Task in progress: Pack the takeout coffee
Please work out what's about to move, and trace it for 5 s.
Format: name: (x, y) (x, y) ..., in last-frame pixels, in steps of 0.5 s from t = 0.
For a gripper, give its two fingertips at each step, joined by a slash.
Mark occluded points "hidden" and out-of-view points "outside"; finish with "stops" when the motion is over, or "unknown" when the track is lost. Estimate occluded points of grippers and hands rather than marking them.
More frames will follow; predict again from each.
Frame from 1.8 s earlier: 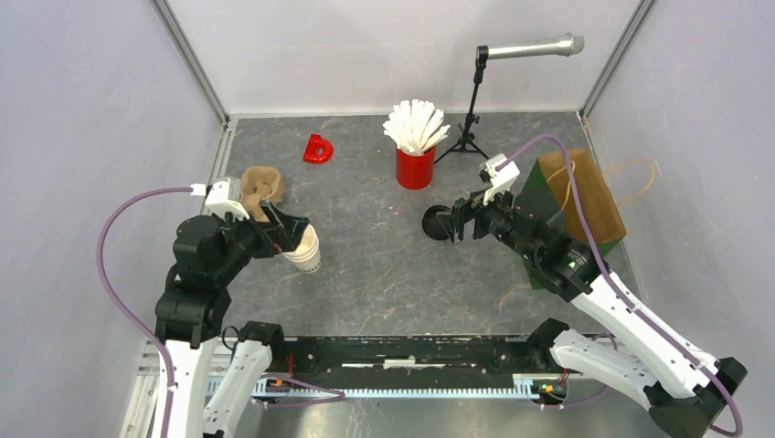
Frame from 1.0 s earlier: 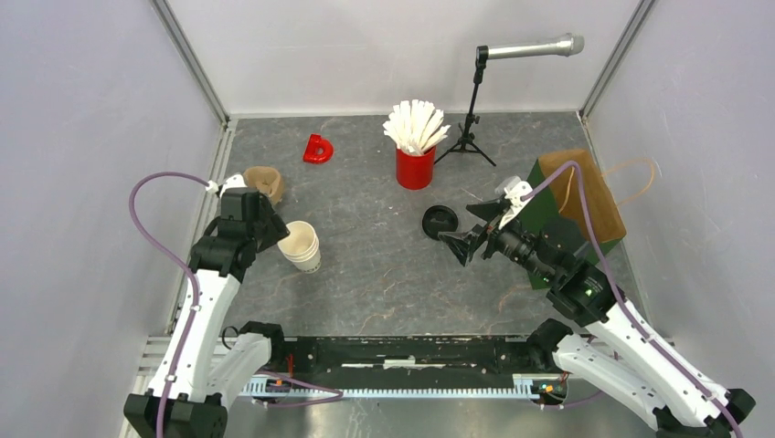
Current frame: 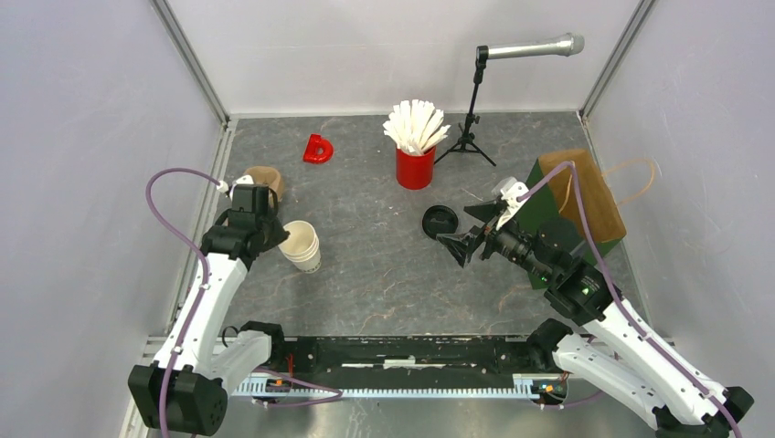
white paper cup: (300, 244) (302, 232) (301, 212) (330, 217) (371, 247) (393, 260) (404, 257) stops
robot's left gripper: (275, 236)/(280, 234) (281, 232)/(281, 232) (278, 218)/(278, 218) (296, 203)/(296, 203) (359, 242)/(359, 242) (377, 244)/(377, 244) (382, 242)/(393, 245) (331, 218)/(363, 226) (298, 245)/(330, 252) (284, 244)/(315, 250) (286, 245)/(317, 250)
robot's right gripper: (438, 234)/(463, 208) (440, 231)/(467, 207) (440, 232)/(467, 208) (441, 235)/(468, 211) (446, 237)/(473, 212) (446, 237)/(474, 213) (447, 240)/(474, 218) (438, 235)/(457, 221) (434, 222)/(441, 218) (422, 219)/(428, 216) (423, 213)/(426, 213)

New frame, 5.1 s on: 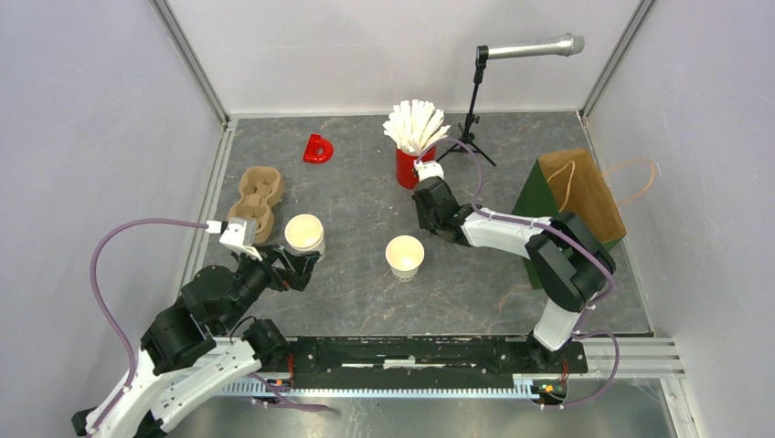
robot's right gripper: (424, 213)/(425, 213) (425, 209)/(425, 209) (426, 214)/(426, 214) (427, 213)/(429, 212) (424, 213)/(428, 212) (422, 212)/(426, 211) (425, 212)/(425, 212) (426, 210)/(426, 210) (426, 209)/(426, 209) (431, 208)/(431, 208) (440, 211)/(444, 209)

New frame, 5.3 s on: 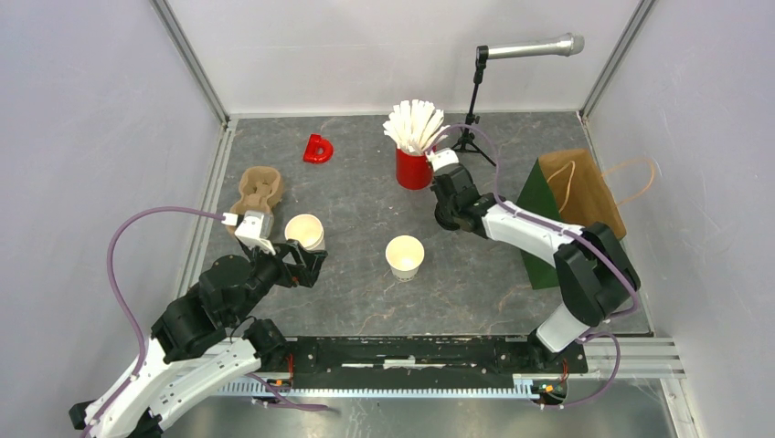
robot's right gripper: (450, 201)/(456, 199) (464, 200)/(473, 197) (463, 203)/(473, 200) (465, 204)/(472, 202) stops

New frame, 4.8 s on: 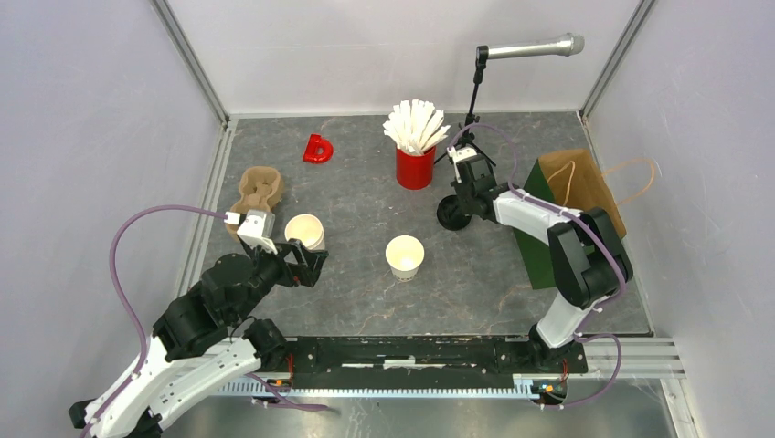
robot's right gripper: (471, 203)/(471, 203) (471, 201)/(471, 201) (471, 196)/(471, 196) (470, 192)/(470, 192) (462, 191)/(470, 189) (446, 200)/(455, 198) (439, 198)/(446, 196) (438, 204)/(445, 202) stops

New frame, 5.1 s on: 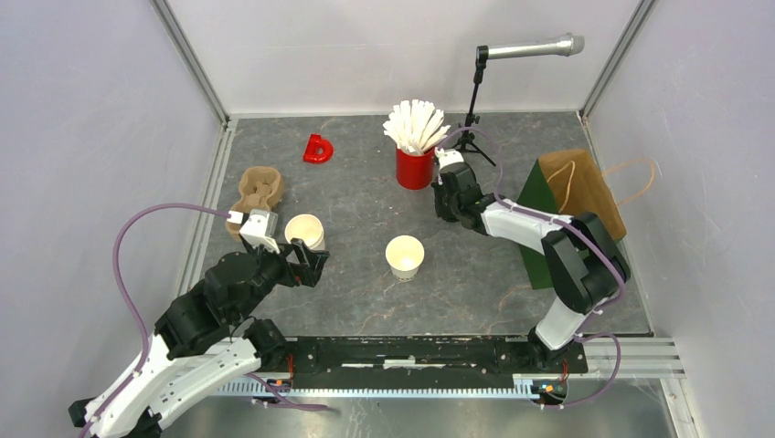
black cup lid: (453, 207) (452, 209) (452, 209) (452, 208) (439, 217) (416, 234) (411, 240) (406, 245) (407, 241) (408, 234) (389, 236)
robot's left gripper: (294, 245)/(326, 250) (294, 245)/(326, 250) (294, 245)/(326, 250) (296, 244)/(328, 250) (354, 230)/(370, 262) (394, 210)/(397, 248) (400, 219)/(395, 254) (402, 229)/(396, 256) (401, 239)/(398, 250) (394, 231)/(395, 239) (385, 226)/(390, 234)
robot's right gripper: (440, 203)/(440, 203) (442, 206)/(442, 206) (444, 203)/(444, 203) (445, 199)/(445, 199) (436, 213)/(436, 213) (416, 234)/(416, 234) (407, 245)/(407, 245) (404, 248)/(404, 248) (402, 244)/(402, 244) (422, 224)/(439, 209) (416, 256)/(433, 214)

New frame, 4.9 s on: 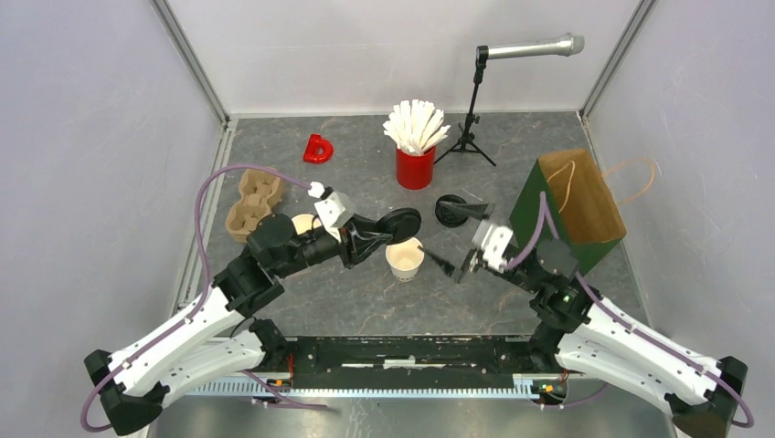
black cup lid: (400, 225) (342, 283) (312, 305) (312, 305) (313, 305) (314, 305) (315, 304) (324, 294) (347, 265) (374, 247) (394, 248)
robot's left gripper: (386, 225)/(392, 234) (383, 228)/(387, 232) (341, 237)/(360, 241) (294, 285)/(325, 268) (290, 310)/(318, 290) (298, 312)/(325, 291) (297, 312)/(323, 293) (305, 307)/(331, 291) (324, 276)/(354, 267) (356, 242)/(386, 237) (385, 243)/(416, 241)
robot's right gripper: (418, 245)/(438, 204) (404, 260)/(419, 221) (407, 251)/(429, 218) (422, 251)/(449, 224) (427, 249)/(455, 223) (426, 249)/(454, 223) (427, 249)/(456, 223) (428, 250)/(456, 224) (427, 250)/(456, 224) (445, 239)/(478, 217) (455, 234)/(490, 214)

